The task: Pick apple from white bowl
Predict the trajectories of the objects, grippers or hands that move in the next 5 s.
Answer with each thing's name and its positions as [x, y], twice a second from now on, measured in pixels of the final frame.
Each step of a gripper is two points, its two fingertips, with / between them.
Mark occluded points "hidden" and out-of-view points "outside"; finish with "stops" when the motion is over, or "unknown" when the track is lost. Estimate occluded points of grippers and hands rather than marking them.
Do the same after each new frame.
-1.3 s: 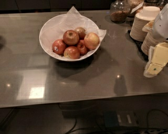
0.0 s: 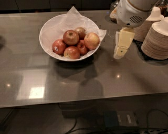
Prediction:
robot gripper with cream fingers: [116, 57]/[111, 16] [112, 57]/[106, 16] [98, 54]/[94, 15] [85, 49]/[83, 16] [78, 44]/[77, 18] [75, 40]/[75, 22] [73, 38]/[73, 24] [71, 41]/[71, 25] [69, 43]/[68, 27] stops

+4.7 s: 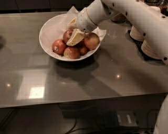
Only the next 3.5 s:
dark red apple: [71, 37] [71, 37] [71, 37] [71, 37] [71, 37] [69, 35] [66, 31] [64, 27]
robot gripper with cream fingers: [68, 44]/[68, 27] [68, 44]/[68, 28] [68, 44]/[67, 29] [68, 44]/[67, 30] [67, 44]/[67, 30] [65, 43]/[65, 28] [64, 40]/[64, 23] [62, 36]/[63, 18]

